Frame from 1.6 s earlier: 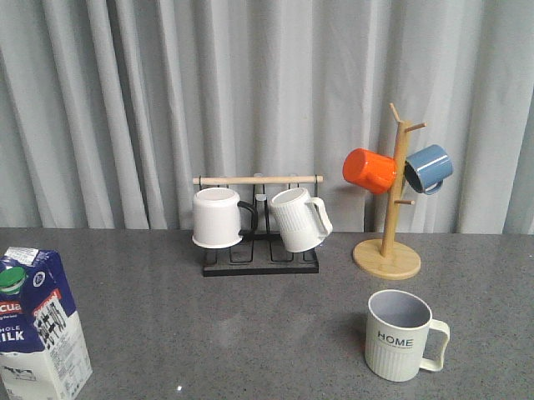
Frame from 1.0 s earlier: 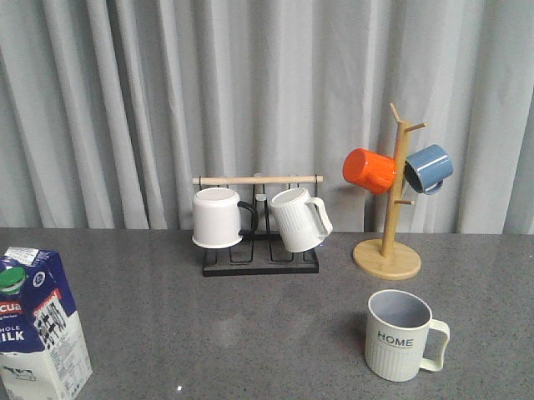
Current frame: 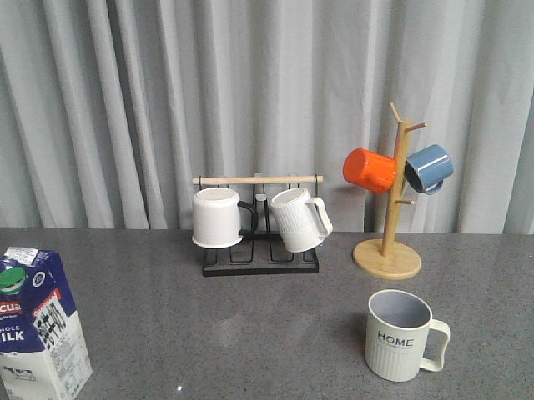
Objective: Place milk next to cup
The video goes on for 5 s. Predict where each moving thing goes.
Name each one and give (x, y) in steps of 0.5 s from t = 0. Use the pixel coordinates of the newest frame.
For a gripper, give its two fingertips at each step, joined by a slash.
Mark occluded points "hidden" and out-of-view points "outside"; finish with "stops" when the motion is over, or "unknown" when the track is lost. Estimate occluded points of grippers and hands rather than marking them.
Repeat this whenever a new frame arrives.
white HOME mug: (402, 336) (402, 336) (402, 336) (402, 336) (402, 336) (402, 336) (402, 336) (402, 336) (396, 327) (382, 307) (354, 298)
robot's right gripper: outside outside outside (475, 359)/(518, 362) (452, 365)/(491, 368) (433, 359)/(470, 359) (421, 370)/(456, 369) (444, 378)/(480, 379) (441, 345)/(476, 346) (437, 337)/(443, 337) (367, 278)/(369, 277)

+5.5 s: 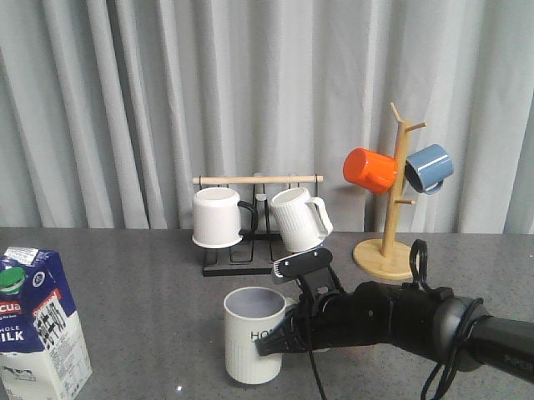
white HOME mug: (258, 335) (248, 350) (239, 352) stops
robot's left gripper: outside outside outside outside outside outside outside outside/(0, 237) outside/(21, 260) outside/(47, 287) (11, 299)/(53, 302)
robot's right gripper: (281, 329)/(283, 328) (271, 349)/(292, 340) (276, 341)/(302, 329) outside outside outside stops

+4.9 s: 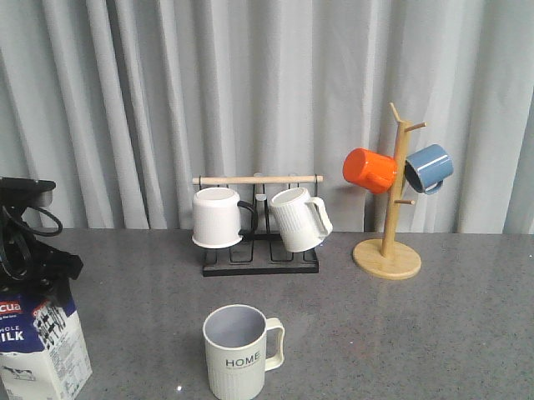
blue and white milk carton: (38, 327) (42, 325) (114, 275) (139, 300) (164, 324) (172, 326) stops
robot's left gripper: (10, 299)/(55, 302) (20, 298)/(50, 299) (88, 240)/(115, 237) (136, 278)/(163, 280) (154, 289)/(180, 293) (150, 287)/(188, 291) (131, 246)/(175, 250) outside outside outside outside

